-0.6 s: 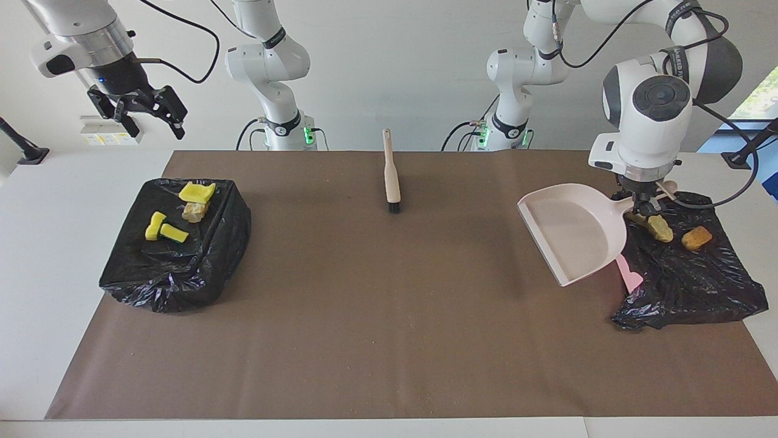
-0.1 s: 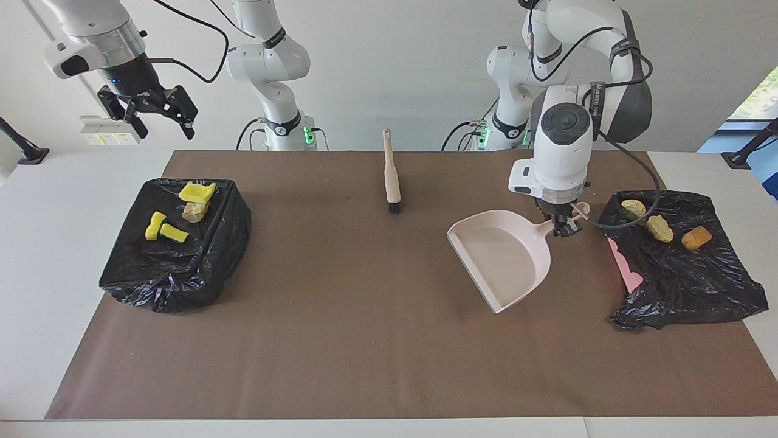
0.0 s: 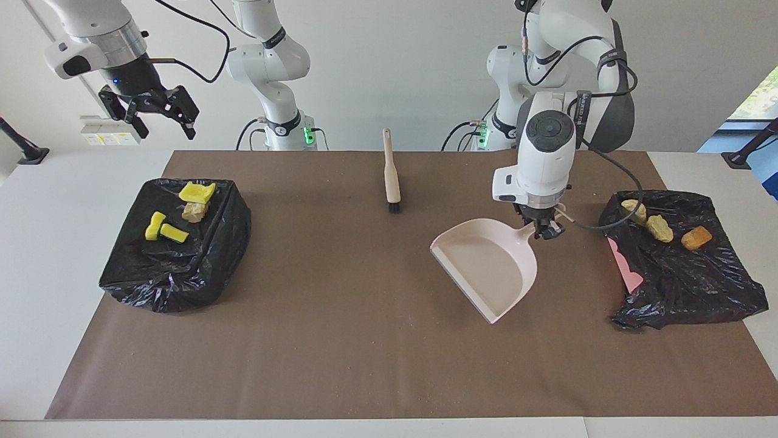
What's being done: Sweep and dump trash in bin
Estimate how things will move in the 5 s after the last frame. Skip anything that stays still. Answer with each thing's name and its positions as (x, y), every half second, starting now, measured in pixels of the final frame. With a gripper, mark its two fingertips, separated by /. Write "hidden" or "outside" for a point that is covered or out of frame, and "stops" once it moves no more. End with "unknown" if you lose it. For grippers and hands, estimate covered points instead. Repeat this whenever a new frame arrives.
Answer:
pink dustpan: (489, 265) (467, 283) (446, 301) (424, 300) (405, 299) (398, 298) stops
robot's left gripper: (533, 227)/(542, 236) (462, 240)/(474, 242) (434, 253)/(446, 253) (401, 258)/(412, 259) (399, 257)/(410, 258) (392, 250)/(415, 252) (411, 244)/(447, 246) (498, 240)/(536, 236) (581, 165)/(624, 164) (622, 135)/(669, 136) (625, 139)/(672, 140)

